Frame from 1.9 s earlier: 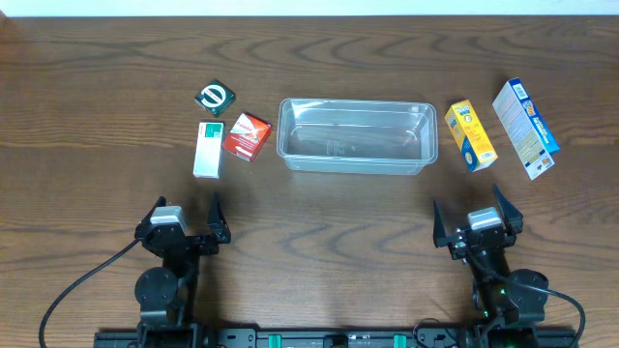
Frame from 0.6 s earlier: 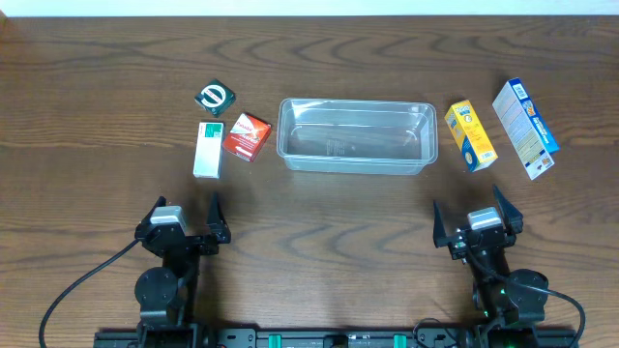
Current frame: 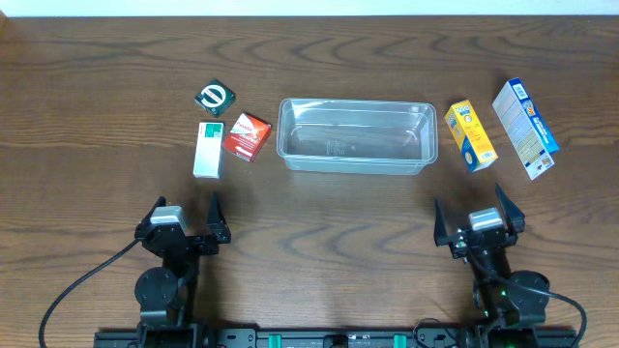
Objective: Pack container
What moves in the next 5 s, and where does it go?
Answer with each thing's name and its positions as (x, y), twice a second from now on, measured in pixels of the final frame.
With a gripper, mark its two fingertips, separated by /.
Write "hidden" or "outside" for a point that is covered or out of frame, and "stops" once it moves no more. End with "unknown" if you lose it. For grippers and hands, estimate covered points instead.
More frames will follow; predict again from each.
blue and white Kool Fever box: (525, 128) hidden hidden (525, 128) (525, 128) (525, 128) (525, 128) (527, 127) (528, 127) (534, 118) (498, 79)
robot's right gripper: (437, 200)/(492, 185) (442, 187)/(499, 170) (445, 127)/(498, 108) (470, 93)/(524, 74) (515, 102)/(565, 97) (507, 114)/(551, 110) (510, 124)/(547, 122) (519, 124)/(536, 123) (525, 123)/(531, 123) (533, 113)/(539, 113) (525, 70)/(533, 68)

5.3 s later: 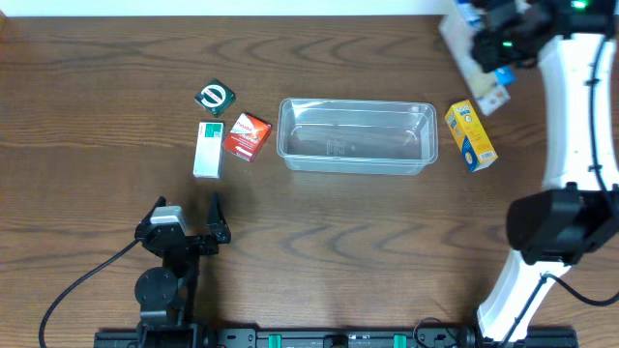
blue and white Kool Fever box: (476, 55) (386, 84) (373, 105) (372, 119) (370, 131) (368, 139) (368, 139) (363, 142) (366, 145) stops
robot's right gripper: (465, 53)/(472, 50) (366, 83)/(371, 73) (362, 100)/(366, 92) (355, 119)/(359, 109) (353, 126)/(358, 114) (352, 131)/(361, 116) (372, 116)/(378, 111) (374, 134)/(378, 130) (364, 146)/(368, 142) (363, 143)/(373, 133) (341, 125)/(354, 113)

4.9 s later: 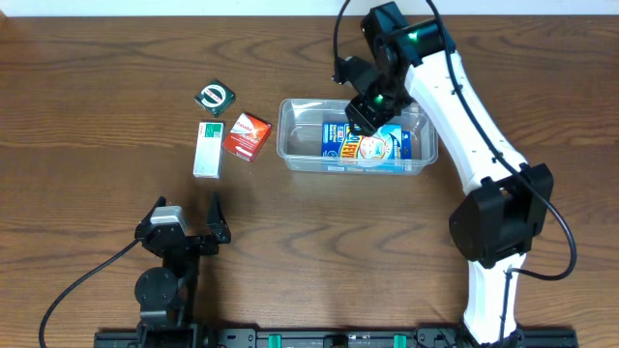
blue and white Kool Fever box: (367, 146) (367, 146) (367, 146) (367, 148) (367, 149) (375, 150) (388, 148) stops
clear plastic container: (357, 136) (357, 136) (357, 136) (357, 138) (357, 140) (357, 140) (371, 138) stops
robot's right gripper: (351, 131)/(367, 117) (309, 121)/(310, 120) (307, 135)/(307, 135) (308, 138)/(308, 138) (312, 143)/(312, 143) (322, 146)/(322, 146) (333, 143)/(335, 142) (324, 132)/(341, 120) (354, 101)/(395, 78) (470, 90)/(521, 91) (472, 121)/(518, 120)

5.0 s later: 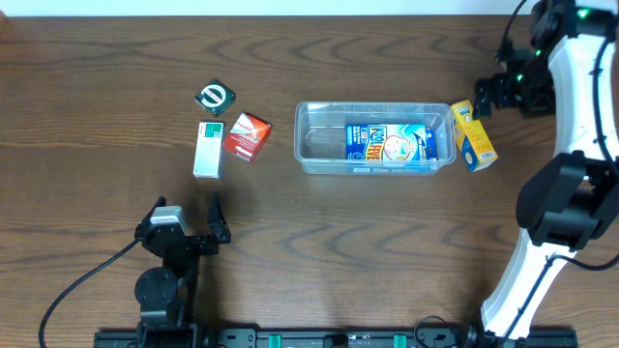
yellow box: (471, 135) (471, 135) (472, 135) (474, 135) (488, 111) (450, 88) (392, 102) (381, 120) (389, 129) (393, 127) (393, 120)
robot's right gripper: (474, 119)/(520, 118) (459, 139)/(498, 133) (464, 142)/(484, 138) (466, 142)/(481, 139) (482, 114)/(498, 112) (458, 89)/(475, 84) (376, 111)/(387, 97) (376, 149)/(382, 136) (389, 148)/(395, 135) (390, 135)/(396, 123) (394, 128)/(399, 115)

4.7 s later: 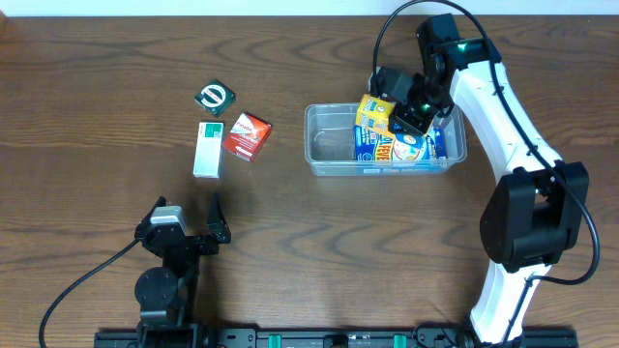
yellow box: (393, 121) (393, 120) (390, 135) (389, 138) (390, 139) (392, 142) (394, 140) (396, 126) (398, 118) hidden hidden
robot's right gripper: (392, 129)/(398, 116) (393, 129)/(397, 115) (390, 141)/(395, 111) (386, 136)/(395, 113) (370, 140)/(374, 136) (373, 161)/(377, 158) (384, 156)/(389, 152) (387, 141)/(394, 134) (361, 140)/(369, 131) (346, 126)/(355, 115) (345, 126)/(355, 115)

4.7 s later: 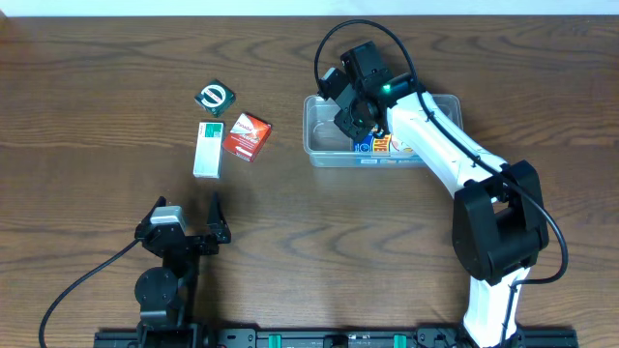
robot's left gripper: (165, 199)/(214, 194) (165, 199)/(214, 194) (165, 199)/(214, 194) (165, 199)/(214, 194) (165, 199)/(214, 194) (165, 199)/(214, 194) (165, 199)/(214, 194) (165, 199)/(214, 194) (165, 199)/(214, 194) (165, 200)/(214, 194) (160, 179)/(210, 170)
robot's right gripper: (344, 124)/(353, 113) (348, 127)/(358, 116) (358, 128)/(368, 118) (361, 128)/(371, 116) (350, 121)/(362, 108) (338, 124)/(362, 103) (308, 93)/(341, 70) (260, 111)/(299, 89) (406, 75)/(456, 79) (495, 85)/(546, 104) (500, 86)/(552, 105)

